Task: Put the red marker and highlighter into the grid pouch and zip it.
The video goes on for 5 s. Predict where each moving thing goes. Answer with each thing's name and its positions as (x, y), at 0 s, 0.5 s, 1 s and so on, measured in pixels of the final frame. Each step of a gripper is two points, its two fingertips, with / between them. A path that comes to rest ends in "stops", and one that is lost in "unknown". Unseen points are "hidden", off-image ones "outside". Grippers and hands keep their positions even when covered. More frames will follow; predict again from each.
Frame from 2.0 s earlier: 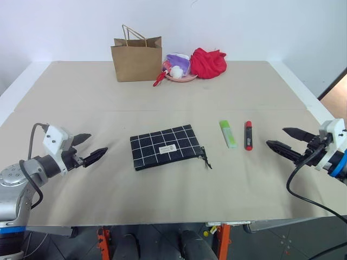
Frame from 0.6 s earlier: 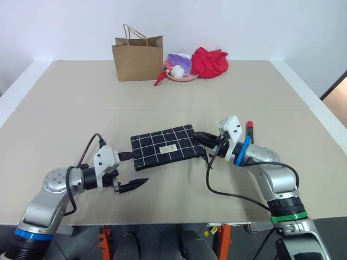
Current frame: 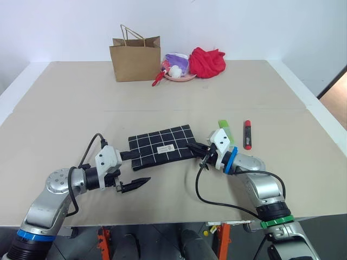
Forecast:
black grid pouch: (164, 147) (163, 147) (163, 147) (163, 146) (166, 143) (173, 142) (175, 144) stops
left gripper: (142, 154)/(151, 178) (126, 147)/(132, 174) (132, 148)/(134, 175) (142, 151)/(142, 167) (143, 158)/(143, 160) (147, 153)/(147, 156) (150, 156)/(150, 159) stops
right gripper: (188, 143)/(186, 145) (187, 143)/(185, 145) (186, 143)/(184, 145) (187, 143)/(185, 145) (196, 145)/(192, 150) (217, 146)/(208, 161) (216, 150)/(208, 166) (209, 159)/(208, 161) (211, 157)/(207, 167) (220, 154)/(216, 163) (223, 153)/(219, 161)

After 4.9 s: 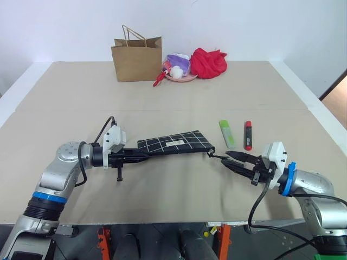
black grid pouch: (176, 144) (176, 144) (180, 145) (183, 146) (184, 147) (186, 148) stops
red and black marker: (248, 135) (248, 135) (248, 135) (248, 136) (249, 136) (250, 137) (251, 137) hidden (253, 137) stops
left gripper: (151, 154)/(151, 157) (152, 154)/(152, 157) (153, 154)/(153, 157) (154, 154)/(154, 157) (155, 154)/(155, 156) (156, 153)/(156, 156) (157, 153)/(157, 155) stops
right gripper: (225, 152)/(221, 161) (215, 154)/(212, 162) (202, 154)/(200, 158) (186, 153)/(185, 155) (173, 152)/(172, 155) (159, 151)/(159, 154) (153, 149)/(152, 157) (212, 124)/(202, 141) (242, 128)/(224, 137) (240, 135)/(222, 138) (233, 139)/(217, 141)

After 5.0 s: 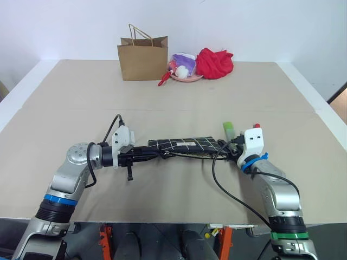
green highlighter: (231, 135) (231, 128) (236, 118) (220, 151) (213, 160) (205, 156) (197, 151) (199, 153) stops
red and black marker: (255, 138) (254, 137) (253, 138) (254, 138) (255, 138) (255, 138) (255, 138) (255, 138) (256, 138) (258, 141) (248, 132)
right gripper: (233, 139)/(217, 141) (236, 131)/(226, 135) (242, 120)/(234, 126) (228, 148)/(223, 159) (227, 155)/(223, 169) (233, 149)/(228, 165) (239, 144)/(234, 161) (259, 138)/(241, 145) (262, 136)/(242, 142) (261, 145)/(253, 146) (251, 134)/(245, 138)

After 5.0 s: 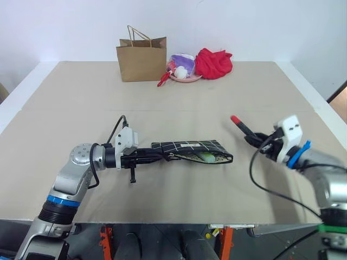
black grid pouch: (191, 152) (193, 152) (193, 153) (188, 146) (188, 145) (191, 149) (194, 154) (200, 158) (200, 158) (200, 158) (196, 156)
green highlighter: (200, 155) (201, 155) hidden hidden (199, 146) (204, 152) hidden hidden hidden hidden hidden
red and black marker: (248, 132) (214, 163) (219, 162) (194, 148) (197, 148) (190, 151) (192, 154) hidden hidden (200, 159) hidden
right gripper: (251, 134)/(245, 138) (225, 162)/(221, 173) (227, 161)/(223, 171) (207, 149)/(203, 159) (207, 144)/(200, 164) (215, 143)/(215, 168) (187, 151)/(191, 183) (167, 141)/(165, 167) (164, 145)/(163, 160) (161, 150)/(160, 153) (185, 153)/(184, 157)

